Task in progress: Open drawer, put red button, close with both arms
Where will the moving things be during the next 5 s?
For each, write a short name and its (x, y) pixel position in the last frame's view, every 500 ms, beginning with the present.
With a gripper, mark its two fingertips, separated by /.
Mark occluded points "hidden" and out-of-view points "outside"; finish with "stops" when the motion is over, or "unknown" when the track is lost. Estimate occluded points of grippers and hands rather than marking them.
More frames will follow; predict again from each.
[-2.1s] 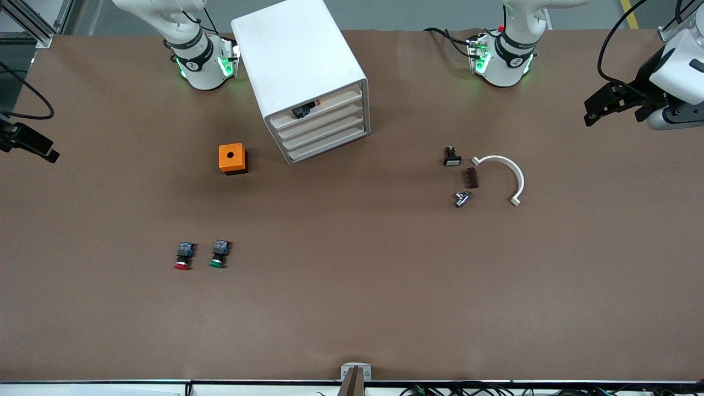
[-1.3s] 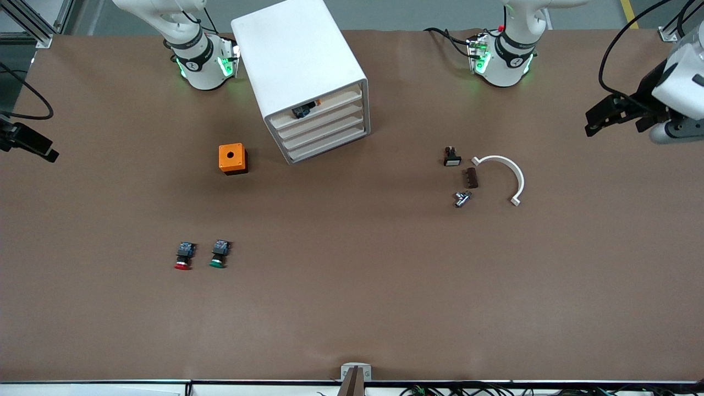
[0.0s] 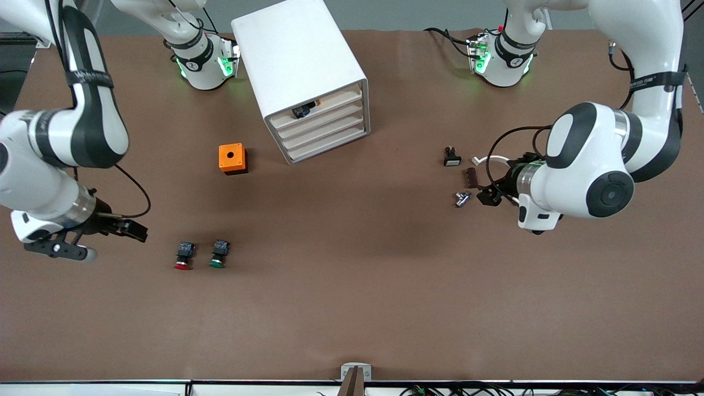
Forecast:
red push button: (185, 256) (185, 256) (185, 256) (185, 256) (183, 258) (173, 253) (181, 238) (189, 222) (216, 206) (256, 189) (288, 175)
white drawer: (316, 111) (316, 111) (316, 111) (316, 111) (316, 111) (316, 111) (316, 111) (321, 121) (325, 130) (328, 136) (330, 140)
robot's left gripper: (482, 188)/(508, 164) (447, 191)/(465, 163) (402, 179)/(405, 149) (362, 157)/(363, 131) (346, 143)/(342, 125) (337, 129)/(332, 113) (332, 119)/(329, 111) (335, 127)/(334, 124) (355, 161)/(354, 154) (379, 178)/(377, 154) (443, 199)/(449, 170)
robot's right gripper: (108, 231)/(143, 238) (144, 252)/(175, 257) (167, 249)/(195, 253) (177, 249)/(195, 252) (180, 250)/(192, 252) (169, 246)/(181, 249) (184, 224)/(196, 231) (196, 209)/(206, 219) (220, 196)/(229, 209) (259, 179)/(267, 193) (312, 160)/(318, 173)

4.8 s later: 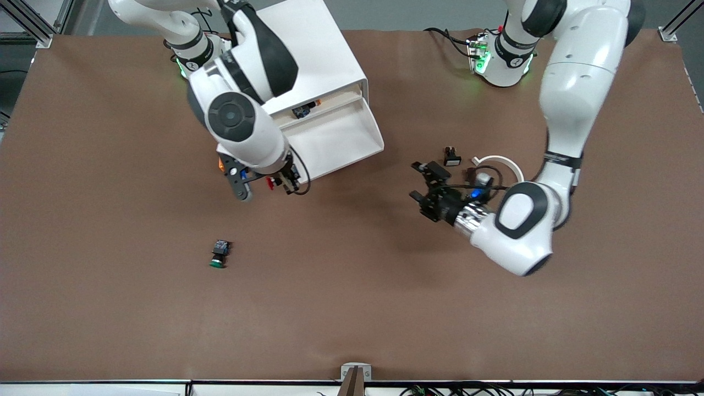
red push button: (278, 179) (299, 170) (320, 162) (340, 153) (340, 153) (340, 153) (340, 153) (340, 153) hidden hidden hidden
white drawer: (330, 140) (330, 140) (330, 140) (330, 140) (330, 140) (330, 140) (330, 140) (328, 135) (322, 124) (317, 114) (316, 111)
robot's left gripper: (410, 190)/(412, 164) (473, 199)/(479, 169) (495, 192)/(512, 159) (495, 210)/(520, 184) (460, 230)/(488, 211) (411, 228)/(439, 215) (360, 210)/(388, 202) (341, 180)/(368, 169) (323, 154)/(349, 142) (313, 136)/(339, 125) (315, 146)/(340, 132)
robot's right gripper: (287, 167)/(293, 180) (328, 152)/(333, 164) (343, 141)/(349, 156) (306, 147)/(320, 177) (194, 184)/(220, 211) (92, 195)/(128, 213) (5, 177)/(50, 187) outside/(36, 152) outside/(40, 149) stops

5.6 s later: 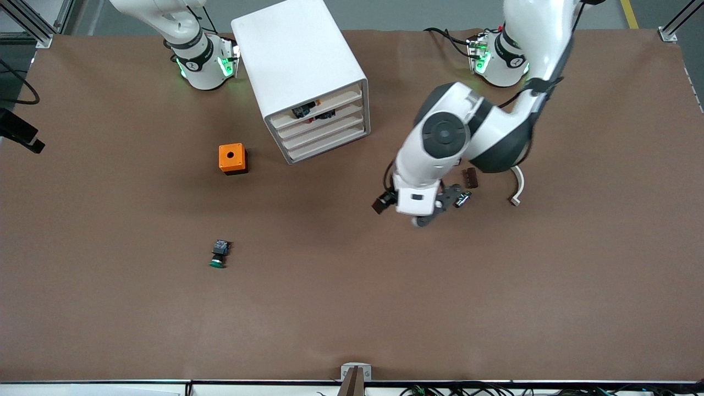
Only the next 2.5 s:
robot's left gripper: (382, 206)/(407, 184) (479, 222)/(507, 198) (567, 188)/(604, 172) (598, 149)/(642, 138) (585, 120)/(630, 113) (577, 112)/(622, 107)

